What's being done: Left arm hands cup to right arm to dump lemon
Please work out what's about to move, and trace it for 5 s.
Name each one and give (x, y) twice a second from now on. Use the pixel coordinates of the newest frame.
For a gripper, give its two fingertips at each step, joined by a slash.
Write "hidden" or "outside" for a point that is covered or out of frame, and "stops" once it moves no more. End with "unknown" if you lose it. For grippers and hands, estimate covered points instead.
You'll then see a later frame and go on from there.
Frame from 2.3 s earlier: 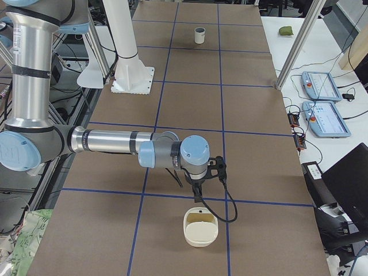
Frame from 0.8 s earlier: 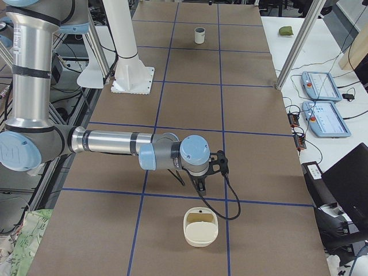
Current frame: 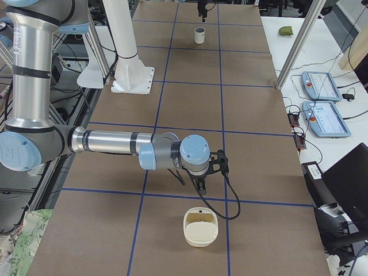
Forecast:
white mug: (200, 36) (200, 36) (200, 36) (200, 35) (200, 34) (210, 33) (221, 33) (226, 36) (231, 40) (232, 45) (225, 52)
robot's left gripper: (198, 22)/(201, 27) (196, 27)/(199, 33) (195, 32)/(198, 38) (195, 35)/(197, 37) (196, 34)/(196, 35) (201, 28)/(201, 28) (216, 31)/(216, 32) (227, 36)/(227, 36) (229, 38)/(229, 38) (226, 43)/(227, 43) (219, 50)/(219, 50)
robot's right gripper: (198, 168)/(202, 189) (198, 168)/(202, 189) (198, 168)/(202, 189) (198, 167)/(202, 188) (199, 161)/(204, 182) (202, 155)/(206, 176) (221, 131)/(229, 149) (231, 104)/(242, 117) (224, 82)/(236, 91) (209, 64)/(219, 72) (205, 60)/(216, 67)

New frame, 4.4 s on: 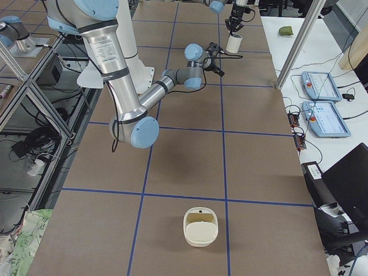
white mug: (234, 43) (226, 50) (221, 55) (216, 59) (214, 59) (212, 59) (211, 60) (210, 61) (214, 72) (220, 89) (218, 109)
robot's left gripper: (227, 42)/(228, 42) (220, 48)/(221, 48) (215, 53)/(215, 53) (211, 56)/(211, 56) (209, 56)/(209, 57) (206, 56)/(207, 56) (205, 56)/(206, 57) (203, 54)/(208, 57) (209, 51)/(217, 55) (219, 52)/(227, 55) (220, 52)/(229, 55)
robot's right gripper: (212, 67)/(222, 75) (205, 60)/(216, 68) (205, 59)/(215, 66) (206, 59)/(216, 67) (206, 60)/(215, 67) (205, 60)/(215, 67) (205, 59)/(215, 66) (205, 60)/(214, 67) (207, 64)/(215, 71) (218, 86)/(225, 94) (212, 107)/(219, 118)

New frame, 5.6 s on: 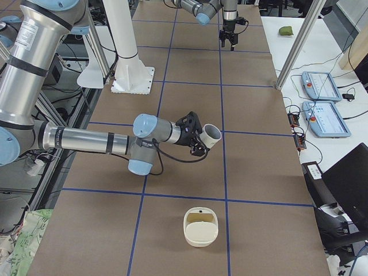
white mug: (209, 137) (202, 154) (194, 171) (193, 182) (197, 188) (201, 193) (208, 189) (214, 184) (221, 180) (220, 178) (219, 177)
yellow-green lemon: hidden hidden (190, 180) (192, 183) (195, 188) (199, 192) (206, 188) (212, 184) (219, 180) (218, 178) (218, 176)
robot's left gripper: (221, 52)/(229, 55) (222, 50)/(230, 53) (225, 46)/(232, 50) stops
robot's right gripper: (204, 133)/(209, 149) (196, 156)/(199, 175) (190, 167)/(190, 187) (190, 177)/(189, 197) (195, 186)/(191, 206) (200, 180)/(195, 200) (208, 177)/(204, 198) (216, 174)/(212, 195) (221, 167)/(218, 189) (219, 173)/(216, 194) (220, 168)/(214, 187)

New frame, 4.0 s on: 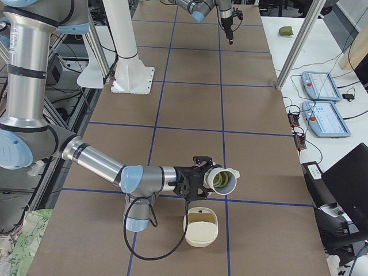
white mug: (221, 180) (220, 178) (219, 177) (218, 175) (217, 179) (214, 182) (211, 184) (207, 188) (204, 192) stops
yellow-green lemon: (219, 180) (218, 178) (218, 176) (217, 174) hidden hidden hidden hidden hidden (202, 210) hidden
robot's right gripper: (221, 167)/(218, 189) (219, 173)/(216, 194) (220, 168)/(214, 187) (220, 162)/(214, 179) (220, 168)/(213, 181) (217, 172)/(208, 181) (216, 175)/(207, 181) (214, 182)/(205, 185) (210, 188)/(201, 188) (210, 191)/(201, 188) (212, 190)/(203, 185)

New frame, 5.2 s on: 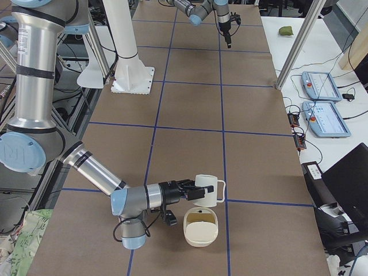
white mug: (207, 190) (208, 187) (210, 184) (211, 182) (211, 180) (220, 170) (234, 155) (249, 139) (250, 121) (241, 102) (233, 83)
robot's right gripper: (215, 188)/(205, 182) (218, 183)/(208, 175) (218, 181)/(208, 175) (216, 177)/(208, 179) (212, 169)/(208, 181) (216, 158)/(214, 175) (237, 135)/(235, 156) (245, 131)/(248, 149) (252, 122)/(258, 134) (243, 95)/(249, 103) (228, 83)/(233, 89)

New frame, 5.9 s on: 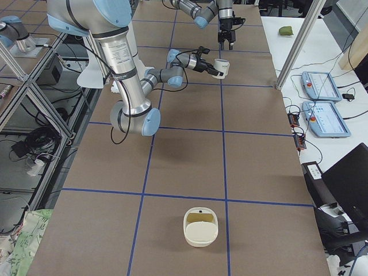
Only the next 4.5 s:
white mug: (221, 68) (221, 68) (221, 67) (221, 67) (220, 66) (220, 66) (220, 66) (226, 61) (236, 54) (245, 47)
robot's left gripper: (221, 54)/(228, 54) (218, 57)/(225, 57) (215, 60)/(222, 60) (214, 63)/(219, 63) (215, 64)/(218, 64) (215, 65)/(218, 65) (215, 66)/(215, 66) (216, 64)/(216, 64) (226, 57)/(226, 57) (238, 47)/(239, 48)
robot's right gripper: (219, 71)/(223, 75) (219, 71)/(223, 74) (219, 70)/(224, 73) (219, 69)/(223, 71) (218, 69)/(223, 71) (218, 69)/(223, 71) (218, 69)/(223, 71) (217, 70)/(222, 72) (217, 69)/(222, 72) (222, 65)/(227, 69)

